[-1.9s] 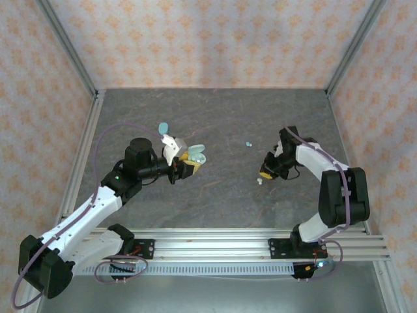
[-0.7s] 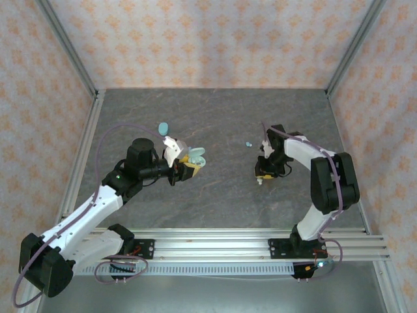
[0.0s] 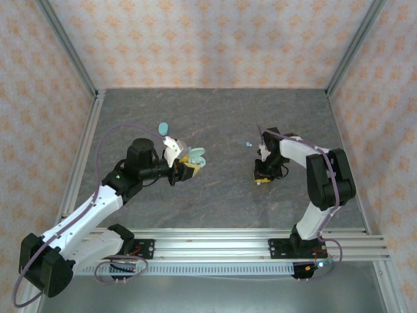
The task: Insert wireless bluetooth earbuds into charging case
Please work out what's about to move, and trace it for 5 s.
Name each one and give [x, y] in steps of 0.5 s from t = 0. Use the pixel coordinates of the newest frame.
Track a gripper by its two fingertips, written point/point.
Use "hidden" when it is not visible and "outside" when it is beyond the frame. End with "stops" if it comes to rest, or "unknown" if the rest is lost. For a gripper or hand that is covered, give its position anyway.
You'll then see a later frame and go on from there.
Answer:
mint green charging case: [196, 157] [197, 155] [198, 153] [200, 151] stops
mint green earbud: [259, 182] hidden hidden hidden hidden hidden hidden hidden hidden hidden [204, 152]
robot's left gripper: [195, 161]/[198, 167] [195, 161]/[198, 167] [198, 156]/[201, 162] [200, 154]/[203, 160] stops
robot's right gripper: [255, 181]/[258, 181] [256, 175]/[258, 175] [242, 146]/[244, 146] [217, 147]/[219, 147] [207, 152]/[209, 150] [206, 153]/[208, 151] [204, 157]/[208, 155] [202, 158]/[208, 153] [205, 155]/[212, 149] [207, 155]/[212, 152] [205, 156]/[209, 153]

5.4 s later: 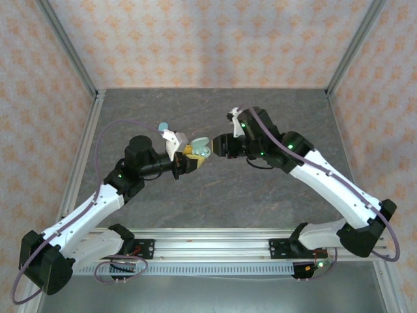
mint green charging case: [200, 147] [205, 143] [213, 142] [216, 141] [216, 139] stops
mint green earbud: [205, 151] [209, 147] [217, 145] hidden hidden hidden hidden hidden hidden hidden hidden
robot's left gripper: [200, 151]/[203, 157] [204, 147]/[207, 154] [213, 145]/[216, 151] [217, 142]/[220, 147] [216, 139]/[220, 145] [215, 138]/[220, 146] [206, 136]/[216, 152] [174, 138]/[190, 151] [155, 149]/[174, 153] [157, 149]/[174, 149] [153, 144]/[169, 141]
robot's right gripper: [212, 149]/[220, 145] [217, 127]/[230, 129] [205, 129]/[216, 133] [208, 137]/[219, 140] [209, 136]/[217, 140] [211, 135]/[214, 138] [211, 131]/[214, 134] [208, 131]/[212, 133] [210, 133]/[214, 135] [210, 131]/[216, 133] [216, 128]/[225, 129]

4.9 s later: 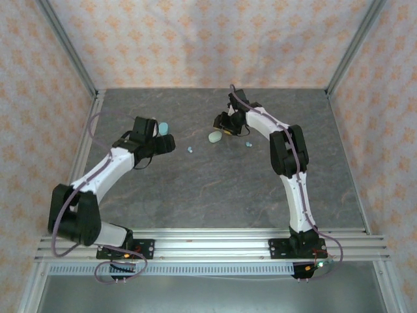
blue charging case: [163, 128] [163, 128] [163, 129] [164, 131] [174, 139] hidden hidden hidden hidden [212, 128] [210, 124]
robot's left gripper: [154, 146]/[171, 143] [156, 126]/[171, 123] [157, 129]/[170, 127] [160, 130]/[166, 129] [165, 141]/[171, 142] [194, 147]/[199, 150] [208, 151]/[212, 155] [209, 155]/[213, 159] [205, 153]/[211, 158] [184, 129]/[199, 139] [202, 119]/[213, 131]
robot's right gripper: [214, 129]/[223, 130] [221, 123]/[231, 125] [228, 126]/[239, 127] [229, 125]/[240, 127] [226, 128]/[235, 132] [213, 137]/[222, 140] [207, 151]/[216, 153] [206, 154]/[212, 156] [205, 153]/[208, 154] [216, 134]/[218, 136] [214, 119]/[215, 121]

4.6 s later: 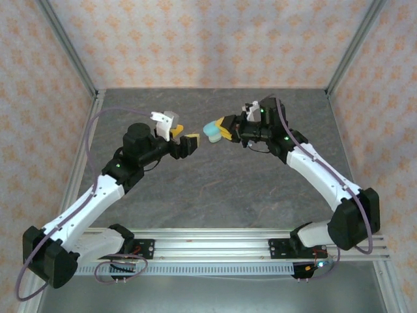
robot's left gripper: [184, 127]/[199, 136] [205, 118]/[215, 131] [209, 117]/[216, 127] [209, 118]/[215, 128] [211, 121]/[215, 128] [212, 122]/[215, 128] [210, 128]/[213, 135] [211, 134]/[213, 140] [214, 134]/[215, 141] [215, 140]/[216, 146] [215, 139]/[216, 145]
robot's right gripper: [216, 128]/[218, 131] [214, 119]/[215, 122] [214, 123]/[215, 126] [215, 124]/[215, 126] [216, 123]/[217, 126] [216, 122]/[218, 130] [238, 115]/[244, 111] [217, 144]/[224, 131] [217, 142]/[221, 132] [218, 130]/[223, 122] [214, 131]/[217, 125]

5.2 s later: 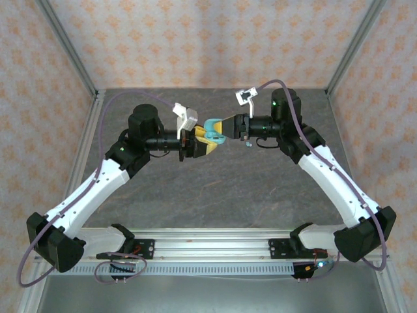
blue charging case: [214, 132] [217, 131] [218, 133] [218, 133] [212, 133] [198, 139] [181, 152] [174, 158] stops
robot's left gripper: [215, 138]/[216, 144] [216, 132]/[218, 146] [216, 131]/[219, 146] [218, 138]/[219, 145] [217, 141]/[218, 146] [197, 145]/[199, 149] [179, 158]/[182, 162] [172, 165]/[175, 169] stops
robot's right gripper: [214, 131]/[216, 127] [218, 130]/[218, 128] [219, 131]/[220, 130] [219, 131]/[220, 130] [217, 134]/[219, 128] [224, 123]/[230, 120] [194, 141]/[200, 141] [186, 152]/[193, 150] [185, 149]/[192, 148] [183, 149]/[190, 148] [188, 151]/[190, 150]

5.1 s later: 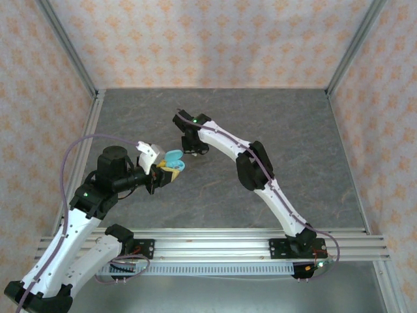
blue charging case: [174, 161] [179, 162] [181, 162] [182, 162] [182, 161] [186, 158] [196, 153] [200, 147] [205, 142] [207, 140] [208, 140]
blue earbud: [194, 153] [228, 168] [233, 171] [233, 171] [233, 171] [235, 158] hidden hidden [201, 143] hidden hidden
robot's left gripper: [172, 166]/[176, 171] [176, 168]/[179, 172] [180, 166]/[183, 170] [180, 166]/[183, 170] [181, 166]/[183, 170] [184, 162]/[186, 167] [196, 157]/[198, 161] [206, 149]/[208, 154] [207, 143]/[209, 148] stops
robot's right gripper: [191, 153]/[193, 153] [228, 168]/[230, 168] [228, 170]/[234, 170] [228, 171]/[235, 170] [229, 171]/[232, 171] [231, 156]/[233, 156] [231, 130]/[232, 130] [209, 134]/[211, 134] [203, 138]/[205, 138] [199, 141]/[201, 141] [200, 143]/[202, 143]

